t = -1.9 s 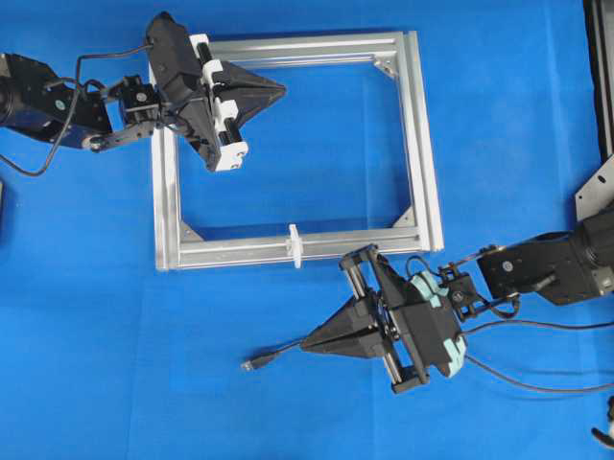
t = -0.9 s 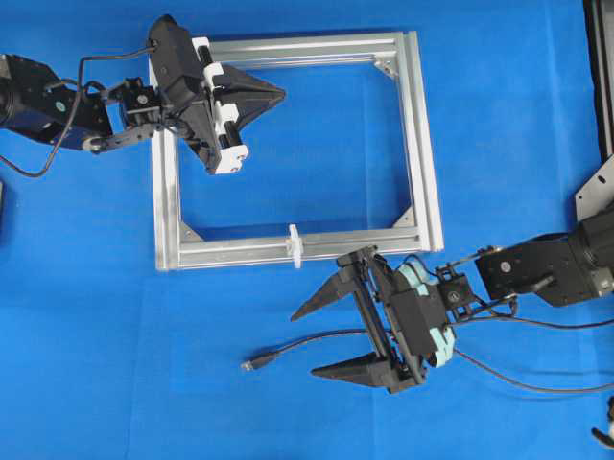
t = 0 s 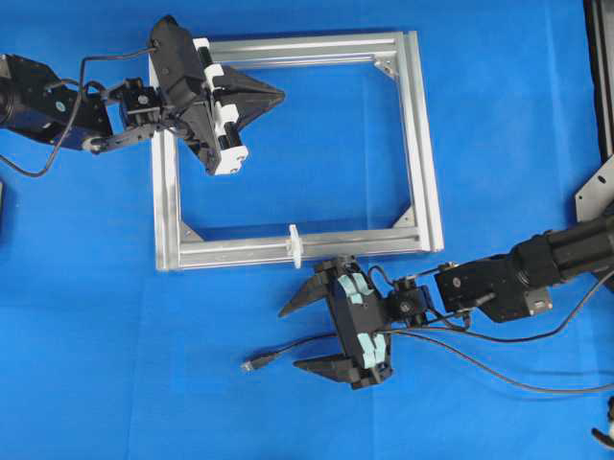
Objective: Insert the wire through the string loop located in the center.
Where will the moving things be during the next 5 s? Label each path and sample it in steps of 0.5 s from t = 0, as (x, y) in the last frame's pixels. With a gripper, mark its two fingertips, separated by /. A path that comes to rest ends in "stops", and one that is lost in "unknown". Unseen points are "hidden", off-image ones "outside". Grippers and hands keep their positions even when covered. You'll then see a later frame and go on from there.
black wire with USB plug: (426, 347) (426, 347) (425, 343) (428, 343) (431, 343) (432, 343) (432, 343) (446, 337) (464, 329) (468, 310) (464, 275)
robot's right gripper: (295, 374)/(280, 312) (292, 358)/(285, 324) (289, 344)/(289, 342) (293, 345)/(293, 343) (301, 347)/(300, 346) (301, 348)/(301, 347) (301, 349)/(301, 347) (310, 346)/(309, 344) (364, 327)/(363, 326) (362, 315)/(362, 314) (356, 250)/(356, 248)

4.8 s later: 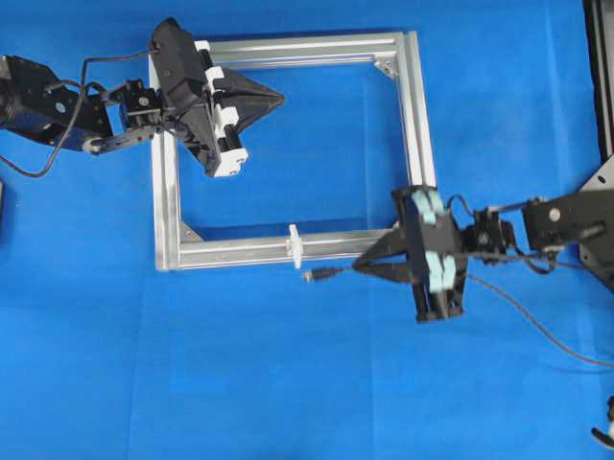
black wire with USB plug: (464, 285) (464, 262) (464, 261) (464, 261) (464, 261) (464, 260) (462, 260) (454, 264) (445, 269) (437, 274) (436, 274)
robot's left gripper: (276, 103)/(277, 107) (276, 104)/(278, 108) (276, 104)/(278, 108) (276, 104)/(278, 108) (276, 104)/(278, 108) (276, 104)/(278, 108) (276, 104)/(278, 108) (276, 104)/(277, 108) (276, 104)/(278, 108) (276, 104)/(278, 108) (272, 134)/(273, 138)
robot's right gripper: (356, 272)/(356, 270) (355, 234)/(355, 233) (355, 233)/(355, 231) (355, 233)/(355, 231) (355, 233)/(355, 231) (355, 233)/(355, 231) (352, 233)/(352, 231) (323, 238)/(323, 236) (304, 240)/(304, 239) stops

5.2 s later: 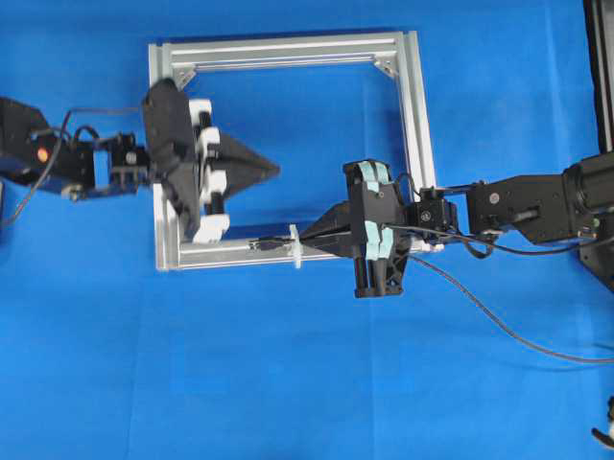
robot's left gripper: (269, 175)/(270, 179) (262, 258)/(262, 263) (264, 247)/(264, 252) (268, 219)/(263, 285) (269, 221)/(264, 286) (268, 227)/(264, 290) (269, 227)/(265, 289) (269, 227)/(265, 289) (271, 227)/(268, 289) (268, 247)/(267, 264) (268, 250)/(268, 260)

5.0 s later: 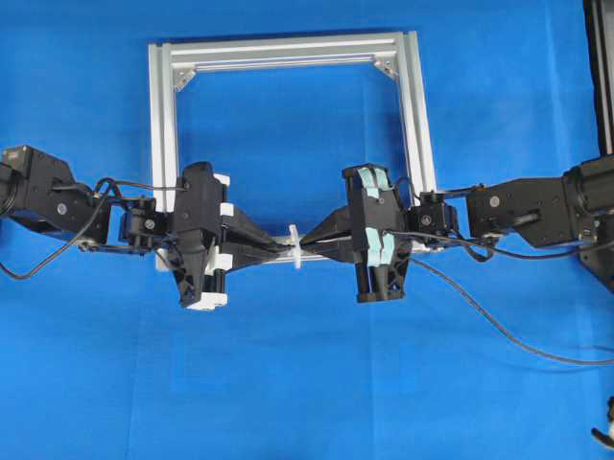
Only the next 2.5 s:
black wire with USB plug: (436, 278) (436, 278) (433, 279) (413, 285) (383, 295) (359, 300)
robot's left gripper: (268, 250)/(268, 260) (269, 249)/(269, 259) (270, 250)/(270, 259) (233, 247)/(233, 256) (164, 244)/(163, 253) (129, 250)/(127, 260)
robot's right gripper: (303, 245)/(303, 243) (303, 258)/(303, 227) (304, 275)/(303, 210) stops

